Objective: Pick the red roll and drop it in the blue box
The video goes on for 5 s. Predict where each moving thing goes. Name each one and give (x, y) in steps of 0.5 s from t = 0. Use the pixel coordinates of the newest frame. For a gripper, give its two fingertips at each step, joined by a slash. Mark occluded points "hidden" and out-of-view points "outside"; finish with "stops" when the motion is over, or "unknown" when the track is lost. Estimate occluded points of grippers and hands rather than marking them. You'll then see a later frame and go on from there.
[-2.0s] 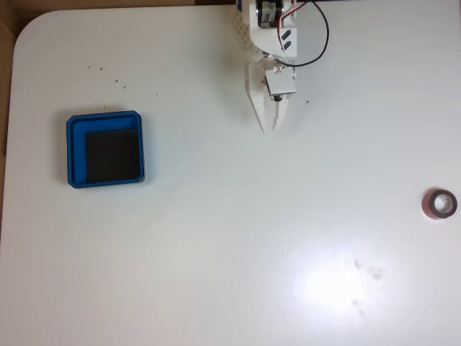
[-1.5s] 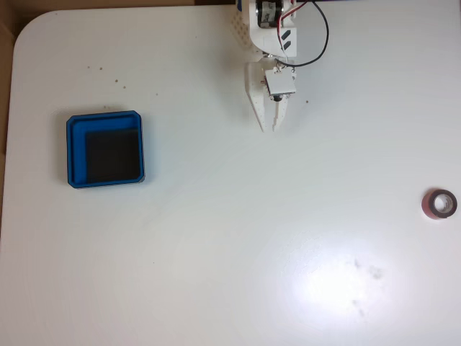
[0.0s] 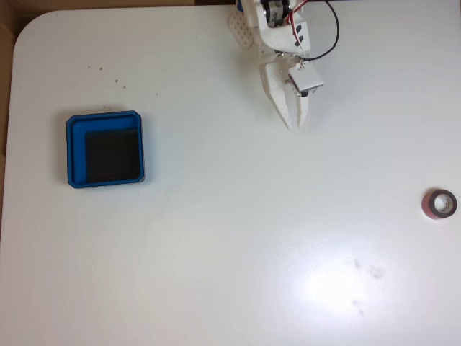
white robot gripper: (290, 130)/(299, 128) (304, 125)/(313, 122) (318, 121)/(326, 116) (332, 113)/(340, 108) (338, 111)/(346, 105) (340, 110)/(348, 105) (346, 109)/(354, 104) (349, 108)/(357, 102) (360, 101)/(367, 95) (366, 97)/(373, 91) (367, 97)/(373, 91)

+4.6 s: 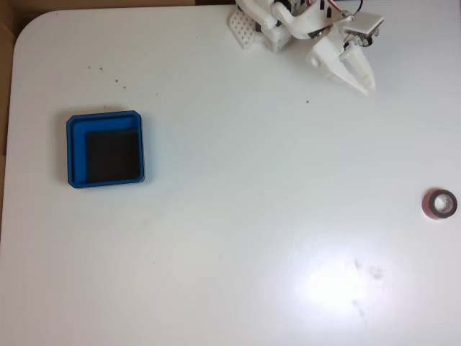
white robot gripper: (367, 96)/(374, 90) (366, 98)/(373, 92) (365, 99)/(372, 93) (386, 98)/(392, 92) (422, 111)/(428, 105) (453, 134)/(459, 127) outside outside outside (457, 185)/(460, 178) (454, 189)/(459, 180)

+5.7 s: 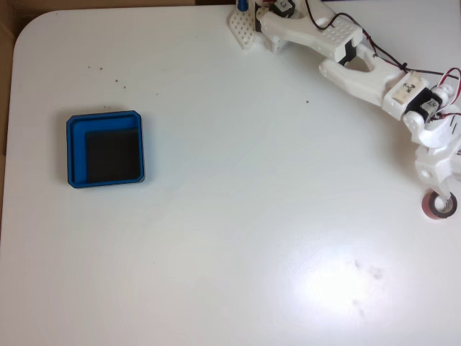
white robot gripper: (448, 200)/(456, 186) (449, 200)/(457, 187) (450, 201)/(458, 187) (452, 202)/(459, 188) (449, 201)/(457, 188) (447, 201)/(455, 187) (445, 201)/(453, 187) (444, 201)/(452, 187) (441, 201)/(449, 187) stops

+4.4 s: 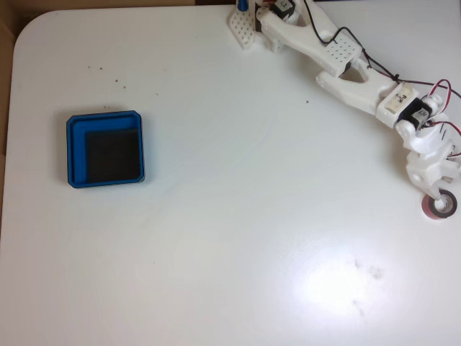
red tape roll: (439, 204) (439, 204) (439, 202) (439, 198) (439, 197) (439, 197) (431, 195) (424, 196) (424, 199) (427, 199) (447, 200)
white robot gripper: (439, 200)/(447, 187) (439, 200)/(447, 187) (438, 199)/(446, 185) (436, 196)/(445, 183) (438, 197)/(446, 184) (440, 201)/(448, 187) (435, 198)/(443, 185) (430, 196)/(436, 186) (430, 197)/(434, 188) (434, 197)/(437, 188) (455, 196)/(458, 188)

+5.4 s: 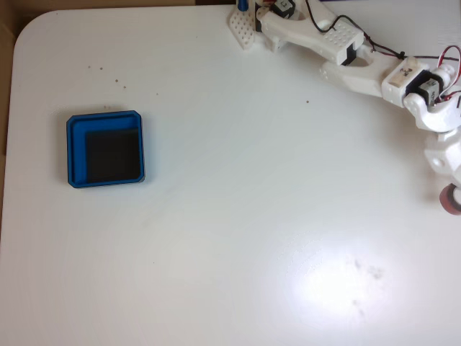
red tape roll: (459, 199) (450, 200) (369, 215) (259, 203) (147, 159) (93, 130) (88, 130) (90, 131) (91, 133) (100, 146) (109, 159)
white robot gripper: (460, 194)/(460, 186) (460, 197)/(460, 190) (381, 213)/(389, 206) (268, 206)/(278, 203) (152, 163)/(163, 166) (95, 133)/(105, 139) (87, 135)/(97, 141) (89, 136)/(98, 143) (90, 137)/(100, 144) (89, 132)/(100, 141) (95, 124)/(108, 134)

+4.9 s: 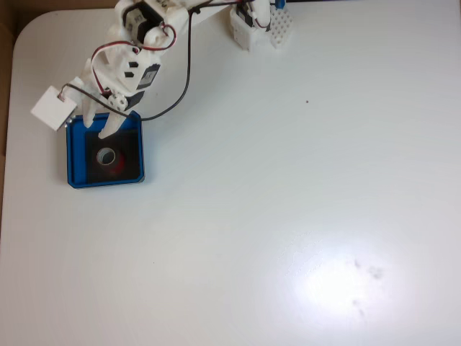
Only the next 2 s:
white robot gripper: (87, 127)/(100, 137) (127, 114)/(142, 124) (167, 102)/(183, 110) (178, 105)/(192, 114) (239, 132)/(255, 134)

